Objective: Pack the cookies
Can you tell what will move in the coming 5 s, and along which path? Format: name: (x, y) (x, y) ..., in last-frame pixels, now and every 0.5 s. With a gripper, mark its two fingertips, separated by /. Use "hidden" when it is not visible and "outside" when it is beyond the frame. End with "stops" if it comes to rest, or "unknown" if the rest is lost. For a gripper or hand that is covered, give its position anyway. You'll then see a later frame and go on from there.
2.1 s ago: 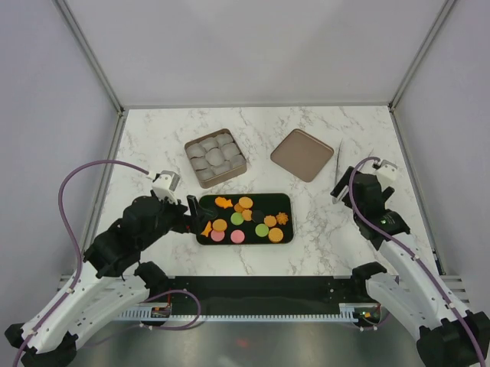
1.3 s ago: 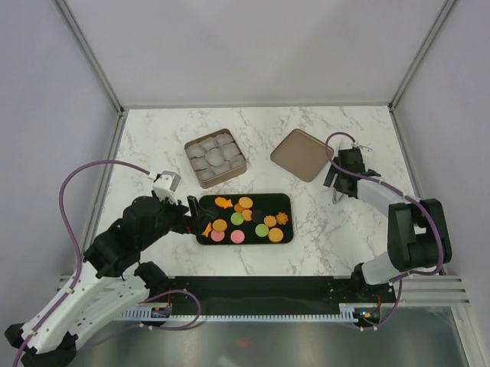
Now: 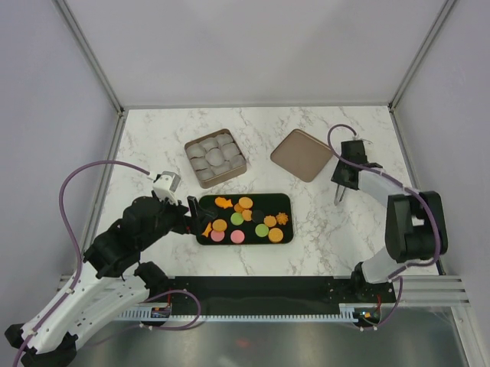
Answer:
metal tongs: (347, 171) (319, 180) (274, 214) (276, 220) (280, 224) (281, 226) (281, 225) (271, 206) (237, 171) (216, 164) (214, 164)
black round cookie: (258, 216) (258, 216) (258, 216) (258, 216) (258, 216) (258, 216) (259, 213) (249, 192) (218, 153) (201, 148) (201, 148)
robot's left gripper: (189, 208)/(213, 213) (189, 208)/(213, 213) (188, 208)/(212, 213) (188, 208)/(212, 212) (188, 208)/(212, 212) (188, 208)/(212, 213) (188, 208)/(212, 212) (188, 208)/(212, 212) (175, 207)/(199, 211) (162, 206)/(186, 209) (159, 209)/(183, 212)
robot's right gripper: (337, 179)/(348, 183) (310, 187)/(321, 187) (272, 222)/(282, 217) (276, 229)/(286, 222) (277, 232)/(288, 225) (279, 236)/(290, 228) (280, 236)/(288, 229) (281, 223)/(289, 218) (234, 174)/(243, 170) (210, 169)/(218, 165) (211, 169)/(219, 165)

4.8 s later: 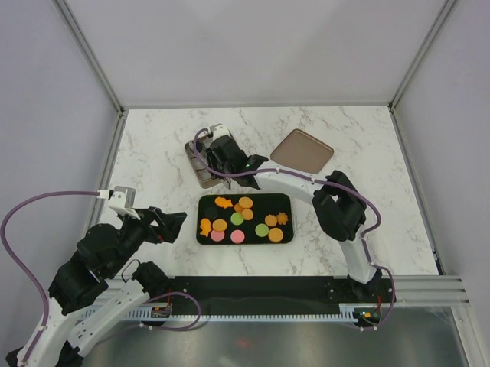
metal tongs: (214, 164) (214, 164) (213, 163) (232, 155) (269, 207) (275, 221) (273, 224) (272, 224) (265, 208) (243, 170) (230, 160)
orange swirl cookie: (247, 215) (247, 215) (247, 215) (247, 215) (247, 215) (247, 215) (247, 215) (249, 212) (243, 192) (224, 150) (215, 143)
robot's left gripper: (161, 209)/(185, 212) (159, 208)/(183, 212) (159, 209)/(183, 212) (163, 208)/(188, 210) (170, 207)/(195, 209) stops
robot's right gripper: (211, 169)/(219, 165) (210, 169)/(221, 165) (208, 169)/(220, 165) (230, 164)/(242, 160) (272, 222)/(283, 217) (273, 234)/(284, 229) (269, 235)/(280, 230) (269, 236)/(278, 232) (273, 221)/(281, 217) (238, 174)/(246, 170) (226, 165)/(234, 162)

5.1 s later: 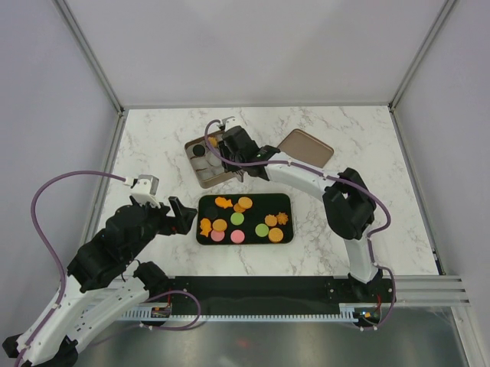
metal tongs: (226, 157) (224, 158) (224, 157) (224, 157) (224, 157) (236, 166) (264, 190) (271, 215) (272, 220) (270, 220) (268, 220)
robot's right gripper: (224, 163)/(232, 160) (222, 165)/(230, 162) (222, 162)/(230, 159) (221, 162)/(230, 159) (220, 162)/(231, 159) (229, 162)/(240, 159) (265, 210)/(275, 206) (269, 230)/(280, 226) (267, 229)/(279, 226) (267, 229)/(279, 225) (263, 227)/(274, 223)

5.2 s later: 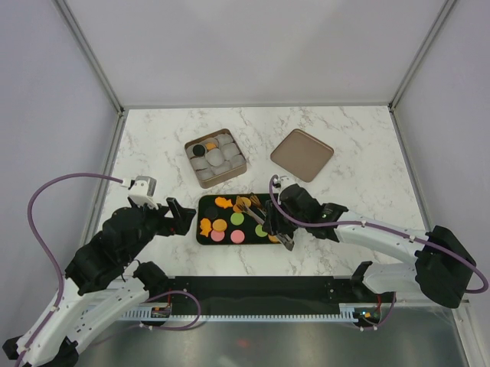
metal tongs: (266, 220) (268, 213) (269, 206) (246, 169) (235, 152) (235, 151) (235, 151) (235, 151) (236, 148) (251, 153) (281, 190)
large round orange cookie: (246, 203) (248, 195) (250, 187) (230, 153) (224, 139) stops
robot's right gripper: (263, 228)/(274, 225) (264, 225)/(273, 222) (267, 212)/(276, 209) (244, 167)/(252, 165) (232, 159)/(240, 157) (235, 154)/(243, 152) (234, 157)/(243, 155) (233, 158)/(244, 155) (233, 157)/(245, 155) (243, 150)/(255, 148) (284, 202)/(296, 198)

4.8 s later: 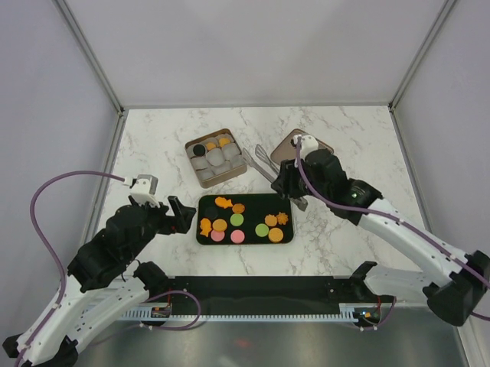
metal tongs: (276, 177) (291, 214) (280, 219) (268, 217) (263, 217) (261, 211) (246, 193) (217, 174) stops
small round orange cookie: (239, 208) (239, 208) (239, 208) (239, 208) (239, 207) (237, 199) (225, 178) (200, 159) stops
robot's left gripper: (169, 206)/(194, 208) (170, 206)/(196, 208) (175, 204)/(202, 206) (181, 195)/(207, 197) (183, 192)/(210, 195) (184, 191)/(211, 194) (182, 184)/(209, 186) (173, 180)/(201, 182) stops
robot's right gripper: (272, 185)/(284, 182) (288, 221)/(299, 218) (276, 227)/(288, 222) (263, 224)/(275, 217) (260, 226)/(270, 220) (263, 223)/(270, 218) (240, 190)/(248, 186) (217, 180)/(224, 177) (217, 177)/(224, 173) stops

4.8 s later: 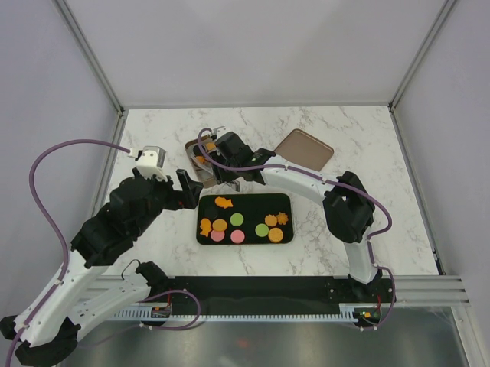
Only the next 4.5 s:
metal tongs: (217, 171) (219, 169) (254, 188) (292, 212) (294, 224) (293, 229) (292, 228) (289, 224) (274, 201) (248, 164)
orange scalloped cookie: (270, 221) (270, 221) (270, 221) (270, 221) (270, 221) (270, 221) (270, 220) (269, 218) (255, 196) (230, 158)
robot's left gripper: (173, 181)/(202, 183) (174, 181)/(202, 184) (178, 180)/(206, 183) (186, 178)/(213, 181) (185, 178)/(213, 182) (186, 179)/(213, 183) (186, 179)/(213, 183) (185, 179)/(212, 183) stops
robot's right gripper: (215, 177)/(225, 173) (217, 177)/(228, 172) (250, 172)/(262, 167) (288, 220)/(300, 216) (288, 230)/(300, 225) (288, 235)/(299, 230) (288, 237)/(297, 233) (286, 227)/(292, 224) (279, 213)/(283, 210) (249, 169)/(254, 167)

